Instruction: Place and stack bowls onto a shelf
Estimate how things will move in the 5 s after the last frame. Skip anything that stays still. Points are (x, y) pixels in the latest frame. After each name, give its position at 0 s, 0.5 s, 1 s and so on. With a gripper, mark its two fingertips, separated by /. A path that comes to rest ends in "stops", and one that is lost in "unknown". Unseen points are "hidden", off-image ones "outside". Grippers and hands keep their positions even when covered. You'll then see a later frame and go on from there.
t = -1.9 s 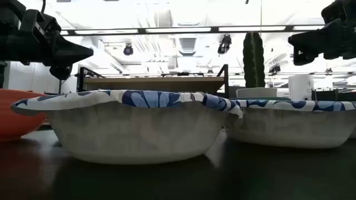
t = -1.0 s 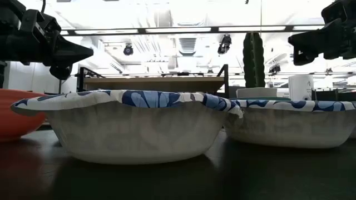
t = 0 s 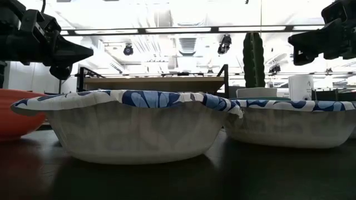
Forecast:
left gripper: (93, 53)/(92, 51) (93, 53)/(92, 51) (93, 53)/(92, 51) (93, 35)/(91, 33) (95, 41)/(93, 39) (93, 24)/(91, 21) (92, 20)/(90, 18) (91, 19)/(89, 17) (90, 18)/(89, 16) stops
right gripper: (288, 41)/(290, 38) (288, 41)/(290, 38) (286, 21)/(290, 16) (276, 0)/(280, 0) (245, 0)/(248, 0) (211, 13)/(213, 10) (193, 52)/(192, 48) (167, 73)/(165, 69) (164, 80)/(162, 75) (166, 84)/(166, 80) (168, 53)/(169, 48)

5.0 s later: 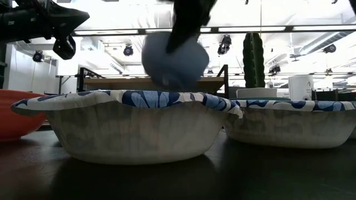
light blue bowl: (175, 61) (181, 55) (186, 60) (184, 67) stops
left gripper: (90, 16)/(88, 14) (89, 14)/(87, 12) (88, 13)/(87, 11) (88, 13)/(87, 11) (88, 13)/(87, 11) (88, 11)/(86, 8) outside outside outside (61, 50)/(63, 48) (56, 57)/(59, 55)
right gripper: (168, 53)/(169, 48) (174, 52)/(174, 48) (179, 62)/(179, 58) (180, 70)/(180, 66) (182, 61)/(181, 57) (194, 31)/(192, 27) (213, 20)/(215, 16) (229, 16)/(233, 10) (238, 18)/(241, 12) (239, 20)/(243, 14) (238, 21)/(242, 15)

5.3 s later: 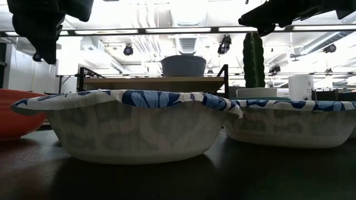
patterned paper bowl: hidden hidden hidden hidden hidden hidden hidden (120, 22) (124, 49) (131, 67) (134, 72)
left gripper: (51, 64)/(55, 62) outside outside outside outside outside outside (111, 12)/(113, 9) (115, 40)/(117, 37) (121, 60)/(123, 57) (126, 63)/(129, 60)

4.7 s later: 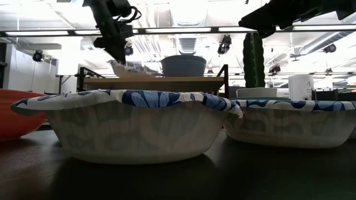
teal bowl: (257, 116) (257, 116) (257, 116) (257, 116) (257, 116) (257, 116) (256, 114) (251, 106) (225, 74) (191, 36) (182, 33)
left gripper: (123, 65)/(126, 63) (128, 61)/(132, 58) (128, 57)/(133, 54) (124, 44)/(127, 40) (129, 9)/(130, 5) (124, 14)/(123, 6) (123, 18)/(121, 11) (122, 21)/(120, 14) stops
right gripper: (239, 24)/(242, 19) (239, 26)/(242, 21) (240, 29)/(243, 23) (242, 37)/(243, 29) (239, 46)/(239, 39) (241, 71)/(248, 67) (226, 100)/(232, 95) (225, 97)/(229, 95) (212, 58)/(215, 56) (189, 18)/(191, 14) (181, 26)/(181, 22)

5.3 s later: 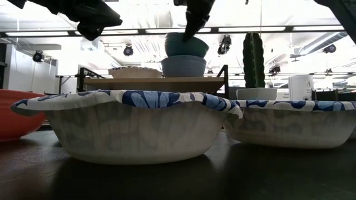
teal bowl: (186, 47) (185, 54) (185, 57) (185, 58) (185, 58) (185, 59) stops
right gripper: (184, 43)/(184, 39) (183, 51)/(183, 47) (182, 54)/(183, 51) (182, 54)/(183, 51) (183, 52)/(183, 49) (184, 48)/(182, 45) (169, 36)/(167, 32) (155, 31)/(152, 27) (149, 48)/(147, 44) (150, 54)/(147, 51) (152, 58)/(149, 55)

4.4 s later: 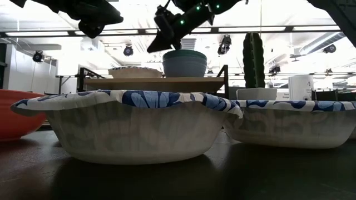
red-orange bowl: (10, 114) (10, 114) (10, 114) (10, 114) (10, 114) (10, 114) (10, 114) (10, 114) (22, 94) (94, 17) (163, 10)
left gripper: (123, 20)/(120, 13) (123, 20)/(120, 13) (123, 20)/(120, 13) (124, 25)/(122, 17) (116, 35)/(117, 25) (63, 50)/(64, 39) (0, 71)/(0, 61) (0, 104)/(1, 98) (0, 103)/(0, 100) outside outside
right gripper: (149, 53)/(147, 50) (151, 57)/(149, 54) (153, 51)/(151, 48) (168, 25)/(167, 21) (197, 27)/(195, 22) (212, 31)/(210, 26) (214, 31)/(212, 26) (214, 31)/(212, 26) (217, 30)/(214, 26) (231, 25)/(229, 21) (247, 7)/(246, 3)

